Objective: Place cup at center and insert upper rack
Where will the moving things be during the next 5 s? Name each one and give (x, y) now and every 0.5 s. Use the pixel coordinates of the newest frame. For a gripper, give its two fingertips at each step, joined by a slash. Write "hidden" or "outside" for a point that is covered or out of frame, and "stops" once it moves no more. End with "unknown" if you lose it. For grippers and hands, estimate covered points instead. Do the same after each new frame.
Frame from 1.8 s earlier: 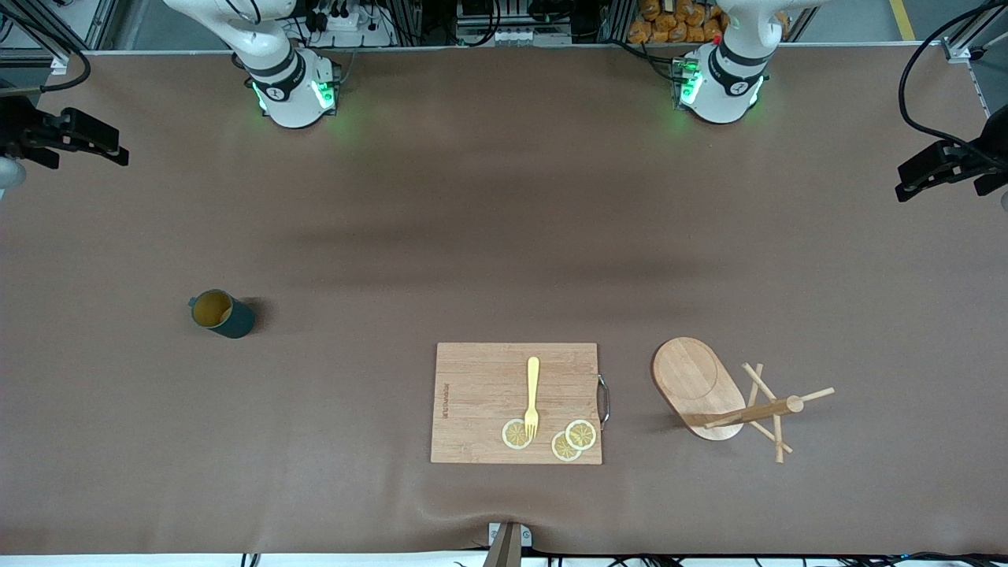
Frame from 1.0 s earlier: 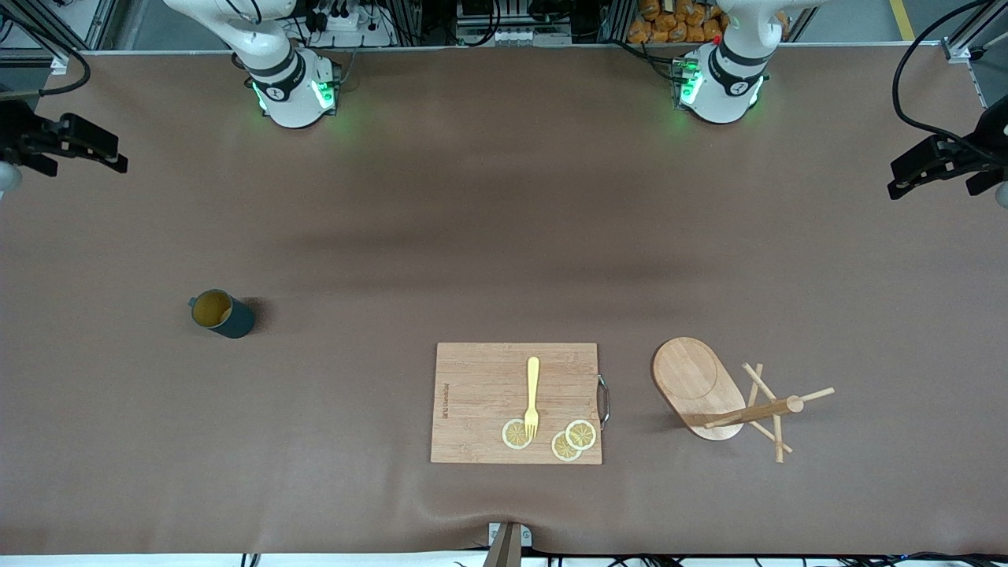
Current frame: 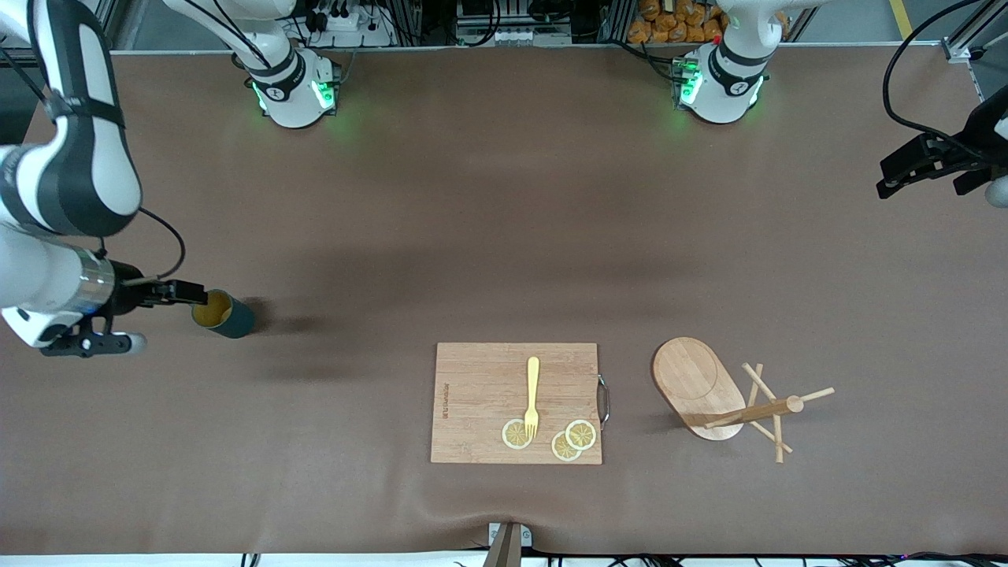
dark teal mug: (222, 313) (222, 313) (222, 313) (222, 313) (222, 313) (232, 321) (279, 317) hidden hidden hidden hidden
robot's left gripper: (882, 193)/(953, 189) (887, 194)/(957, 189) (893, 192)/(964, 187) (893, 192)/(963, 187) (894, 192)/(965, 186) (894, 189)/(964, 184) (894, 181)/(964, 175) (835, 176)/(903, 171) (745, 187)/(810, 181) (731, 198)/(793, 189) (723, 201)/(785, 191)
robot's right gripper: (152, 301)/(202, 299) (186, 315)/(230, 314) (205, 313)/(247, 312) (213, 313)/(252, 312) (230, 312)/(243, 311) (236, 317)/(239, 317) (287, 312)/(290, 312) (368, 286)/(371, 286) (449, 240)/(451, 240) (500, 221)/(502, 221) (509, 217)/(511, 218)

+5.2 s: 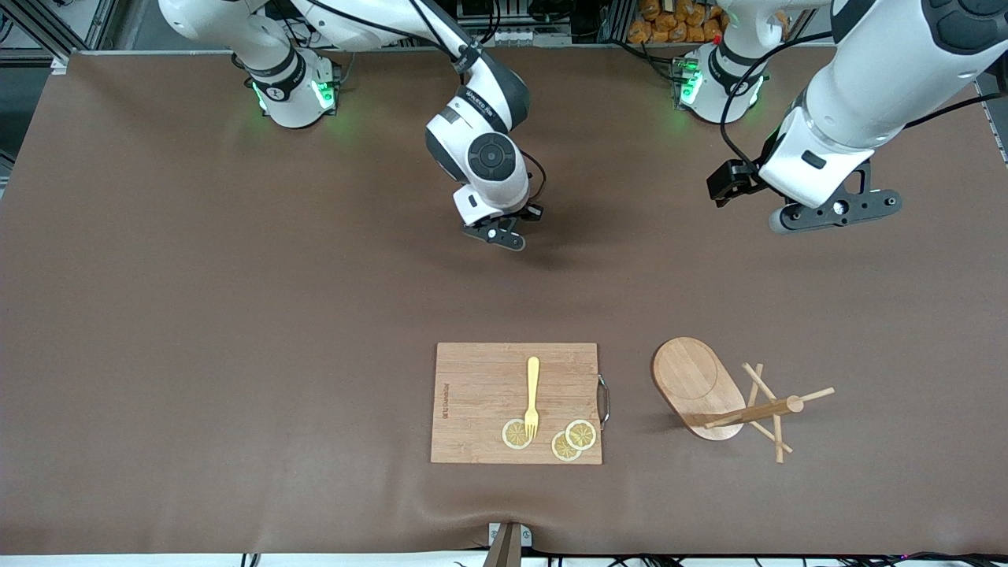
robot's left gripper: (719, 201)/(781, 191) (688, 202)/(749, 190) (661, 204)/(721, 188) (618, 202)/(673, 181) (602, 199)/(654, 172) (563, 208)/(612, 179) (510, 220)/(552, 190) (479, 218)/(513, 186) (470, 212)/(497, 180) stops
robot's right gripper: (513, 214)/(515, 215) (515, 212)/(517, 212) (508, 209)/(526, 213) (503, 205)/(543, 214) (433, 220)/(481, 219) (257, 277)/(308, 271) (113, 277)/(176, 271) (46, 259)/(116, 254) (28, 249)/(100, 243) (34, 242)/(96, 236) (35, 243)/(99, 236)

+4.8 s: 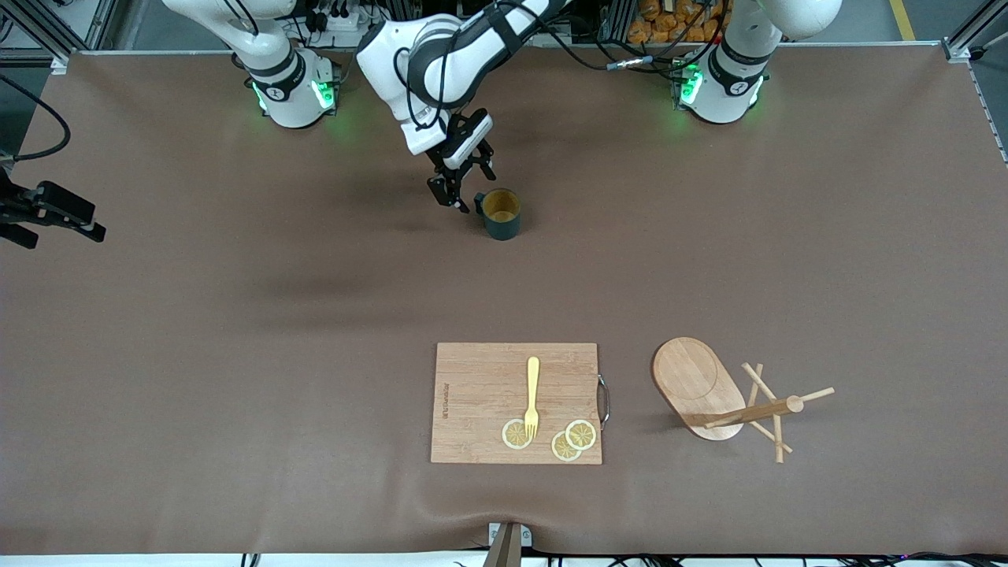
robot's left gripper: (467, 210)/(491, 180) (469, 214)/(492, 184) (472, 214)/(494, 186) (473, 213)/(495, 186) (476, 213)/(495, 188) (475, 212)/(490, 191) (481, 214)/(491, 200) (482, 211)/(487, 204) (478, 212)/(483, 206) (463, 209)/(468, 202) (461, 206)/(466, 198)
robot's right gripper: (37, 243)/(100, 236) (17, 242)/(85, 235) (12, 238)/(82, 235) (37, 227)/(102, 225) (57, 214)/(119, 214) (60, 212)/(121, 212) (64, 212)/(125, 212) (73, 214)/(134, 213) (72, 218)/(133, 216) (57, 218)/(120, 216) (55, 217)/(117, 216)

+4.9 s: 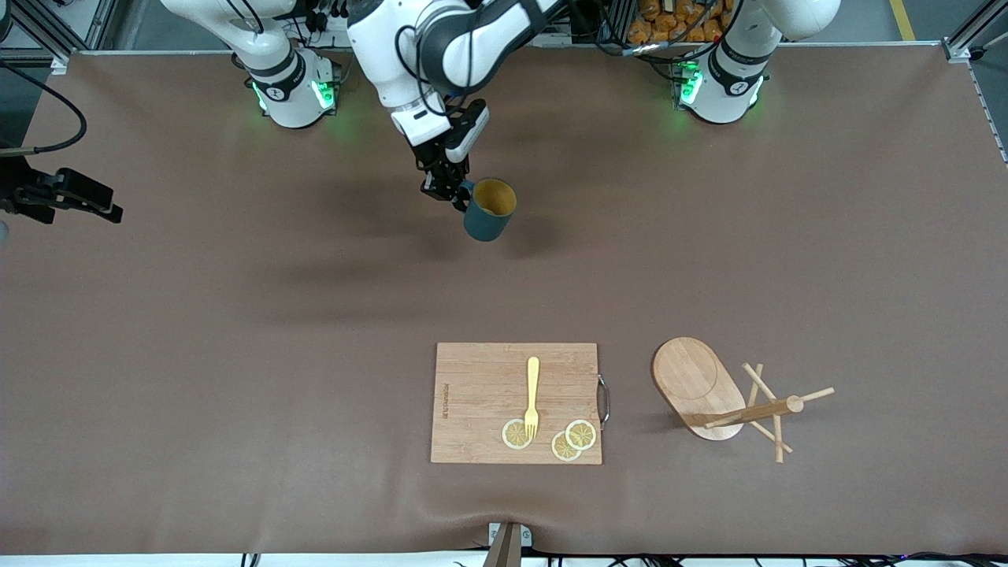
dark teal mug: (488, 209) (526, 201) (565, 196) (617, 233) (672, 265) (697, 294) (703, 315) (712, 325) (718, 335) (720, 341) (725, 349)
robot's left gripper: (461, 207)/(465, 200) (469, 197)/(473, 189) (525, 183)/(531, 173) (578, 214)/(584, 203) (648, 248)/(653, 236) (683, 280)/(687, 269) (695, 296)/(699, 286) (710, 306)/(714, 296) (714, 315)/(717, 306) (720, 323)/(723, 313) (726, 330)/(728, 320)

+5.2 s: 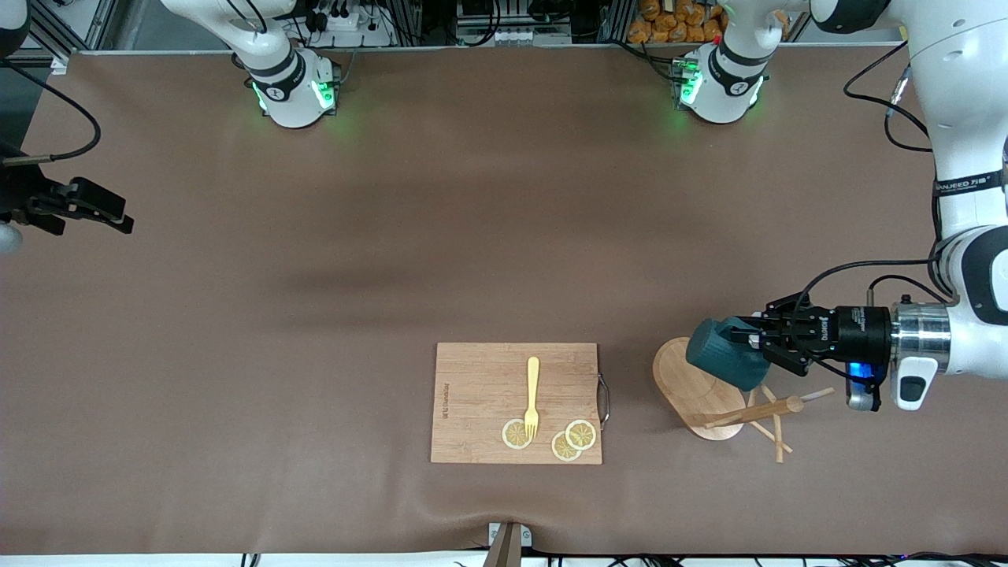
dark teal mug: (728, 353) (729, 360) (731, 366) (732, 369) (733, 373) (734, 377) stops
robot's left gripper: (731, 334)/(732, 324) (733, 341)/(734, 331) (737, 347)/(737, 337) (739, 351)/(739, 341) (740, 354)/(739, 344) (742, 359)/(741, 349) (744, 361)/(742, 351) (744, 362)/(742, 352) stops
robot's right gripper: (64, 229)/(128, 227) (65, 229)/(129, 227) (69, 225)/(132, 222) (75, 216)/(137, 213) (72, 216)/(134, 213) (64, 215)/(127, 211) (62, 213)/(125, 211) (62, 212)/(125, 211) (65, 208)/(128, 206) stops

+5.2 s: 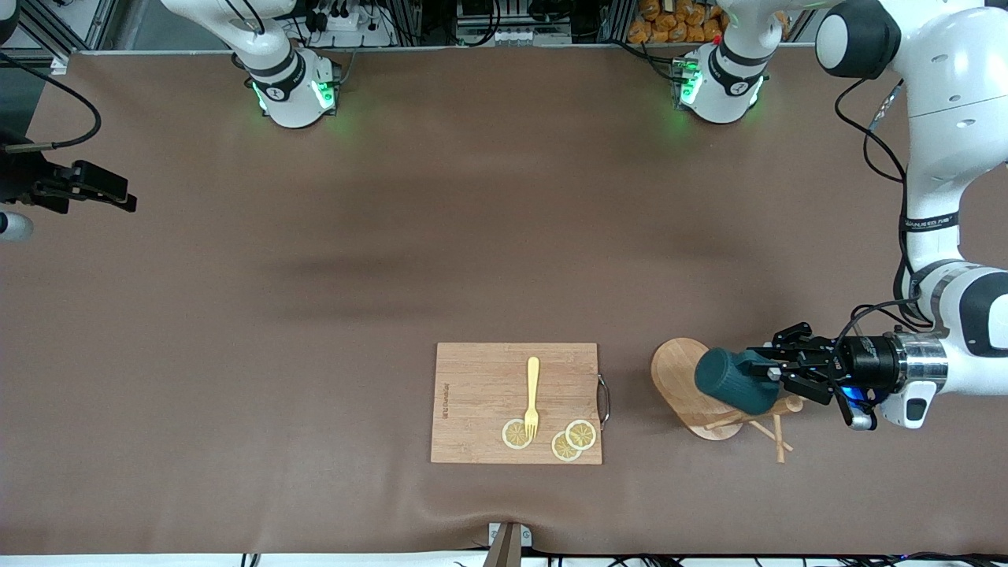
robot's left gripper: (751, 368)/(747, 355) (788, 387)/(769, 339) (844, 377)/(814, 326) (913, 356)/(871, 306) (927, 329)/(893, 288) (901, 309)/(893, 277) (859, 279)/(889, 251) (840, 250)/(893, 228) (850, 235)/(907, 221) (847, 223)/(910, 214) (880, 196)/(949, 191)

